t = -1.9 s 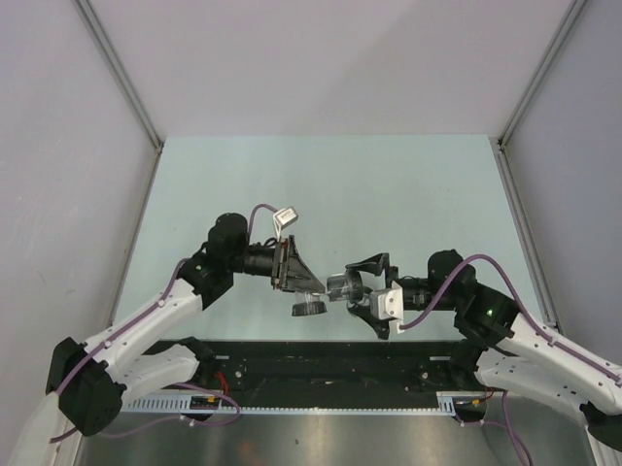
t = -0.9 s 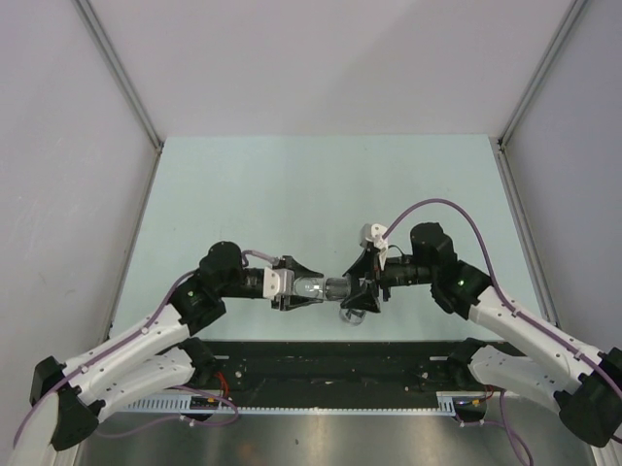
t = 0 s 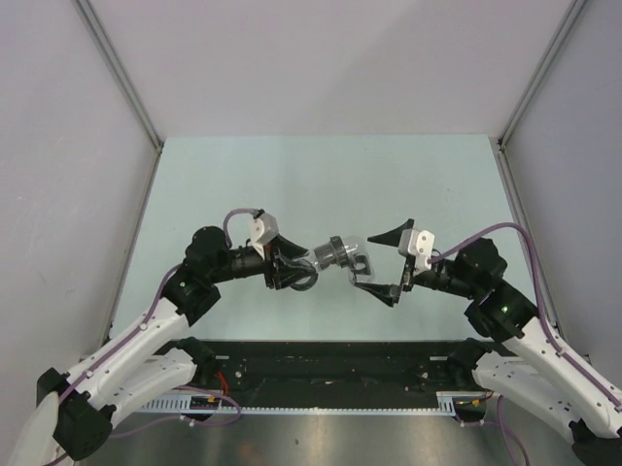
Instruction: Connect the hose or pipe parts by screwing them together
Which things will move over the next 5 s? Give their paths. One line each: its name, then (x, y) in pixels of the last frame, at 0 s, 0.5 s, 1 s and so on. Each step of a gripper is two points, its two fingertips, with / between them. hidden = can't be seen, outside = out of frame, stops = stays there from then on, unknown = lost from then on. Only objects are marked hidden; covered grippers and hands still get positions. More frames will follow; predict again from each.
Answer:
clear elbow pipe with black ring nut: (311, 266) (312, 282) (313, 285) (310, 289) (306, 293) (308, 283) stops
clear elbow pipe with grey collar: (351, 258) (352, 270) (353, 274) (352, 279) (351, 285) (350, 282) (348, 282) (346, 284) (348, 277) (345, 278) (335, 294)
robot's left gripper: (310, 254)/(315, 269) (313, 267)/(317, 276) (317, 273)/(319, 278) (318, 279)/(319, 282) (315, 260)/(316, 265) (311, 265)/(310, 274) (312, 272)/(312, 275) (310, 263)/(310, 276) (306, 260)/(308, 277) (308, 265)/(311, 276) (308, 263)/(313, 268)
robot's right gripper: (355, 282)/(367, 239) (348, 291)/(350, 248) (347, 291)/(343, 254) (342, 287)/(340, 260) (340, 294)/(339, 265) (342, 288)/(343, 259) (341, 286)/(343, 257) (338, 291)/(342, 262) (338, 279)/(340, 264) (357, 266)/(369, 234) (345, 289)/(356, 245)

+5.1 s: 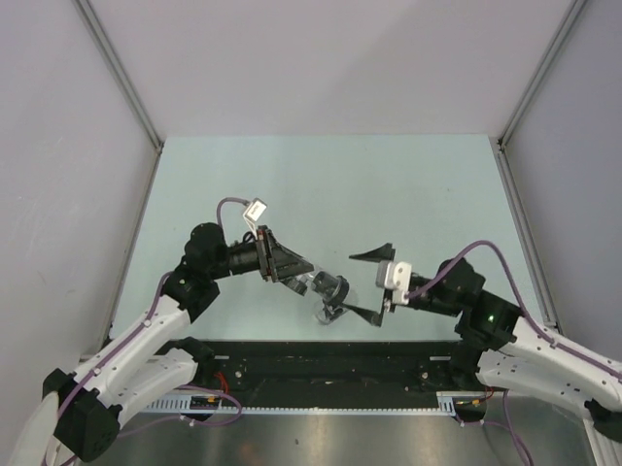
clear elbow pipe with grey collar: (333, 296) (335, 286) (338, 280) (343, 282) (348, 286) (350, 283) (352, 284) (355, 278) (352, 277) (349, 281) (347, 282)
robot's left gripper: (308, 261)/(312, 265) (306, 253)/(311, 252) (303, 251)/(307, 249) (306, 258)/(308, 273) (304, 255)/(308, 280) (299, 245)/(305, 274) (308, 263)/(308, 279) (306, 260)/(309, 279) (304, 264)/(309, 275) (308, 264)/(311, 265) (310, 267)/(312, 265)
robot's right gripper: (340, 302)/(349, 257) (331, 301)/(343, 262) (333, 284)/(342, 259) (341, 286)/(346, 260) (343, 288)/(345, 267) (350, 283)/(352, 262) (346, 285)/(346, 268) (350, 266)/(351, 258) (368, 263)/(380, 227) (350, 304)/(354, 259) (337, 287)/(341, 259)

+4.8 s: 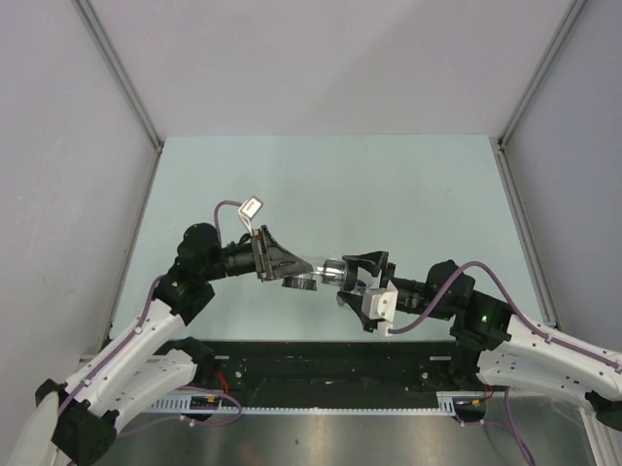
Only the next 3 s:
clear elbow pipe with black ring nut: (307, 274) (307, 273) (307, 273) (309, 257) (306, 234) (301, 230) (297, 241)
clear elbow pipe with grey collar: (348, 282) (346, 282) (340, 286) (337, 267) (334, 247) stops
robot's left gripper: (309, 267)/(312, 266) (311, 265)/(314, 267) (314, 264)/(315, 281) (312, 246)/(317, 259) (307, 223)/(315, 224) (301, 221)/(308, 218) (271, 204)/(286, 196)
robot's right gripper: (338, 292)/(341, 259) (337, 288)/(342, 259) (340, 295)/(340, 269) (354, 278)/(370, 243) (357, 269)/(379, 243) (357, 268)/(379, 244) (376, 255)/(407, 244)

